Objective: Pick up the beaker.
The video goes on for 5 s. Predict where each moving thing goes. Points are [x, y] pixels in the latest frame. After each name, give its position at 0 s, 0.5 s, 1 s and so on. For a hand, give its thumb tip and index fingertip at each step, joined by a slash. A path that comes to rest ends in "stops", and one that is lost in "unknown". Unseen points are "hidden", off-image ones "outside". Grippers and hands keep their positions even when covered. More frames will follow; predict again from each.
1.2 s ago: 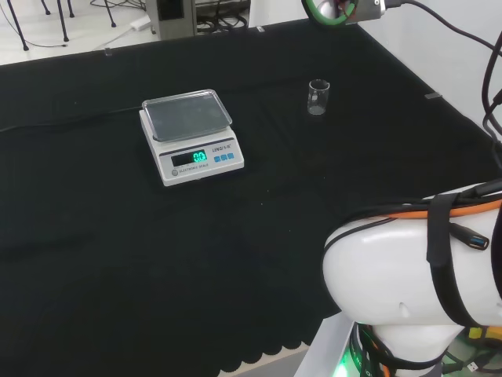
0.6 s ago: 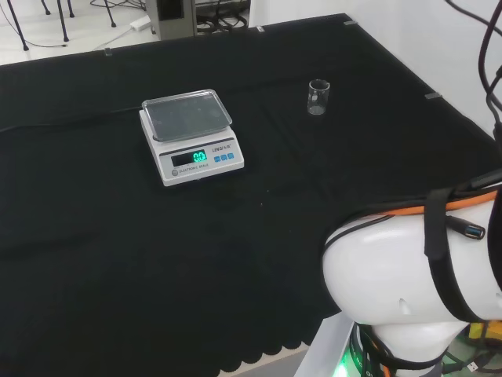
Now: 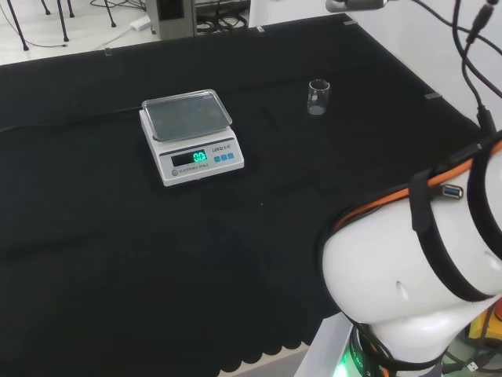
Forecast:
white robot hand: outside [275, 26]/[323, 9] [279, 48]/[324, 33] [285, 61]/[329, 47] [284, 59]/[328, 45] [281, 38]/[325, 25] [286, 44]/[329, 31] [291, 58]/[332, 45] [296, 72]/[334, 58] [298, 77]/[335, 63] [301, 81]/[336, 69]

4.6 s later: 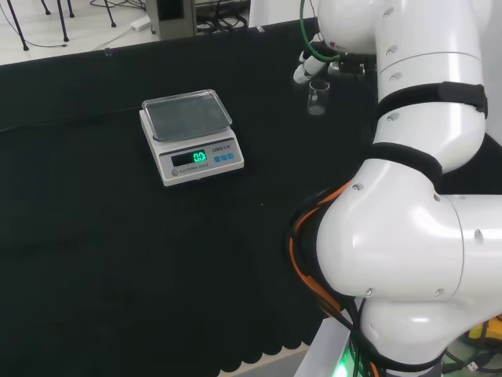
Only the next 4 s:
small clear glass beaker: [318, 97] [318, 97] [318, 97] [321, 100] [323, 104] [325, 110] [326, 94] [327, 73] [327, 56]
white robot hand: [299, 78]/[336, 64] [302, 82]/[336, 71] [305, 86]/[336, 77] [311, 95]/[335, 86] [313, 102]/[335, 92] [314, 109]/[336, 99] [314, 93]/[337, 83] [315, 71]/[338, 61] [315, 53]/[339, 44]

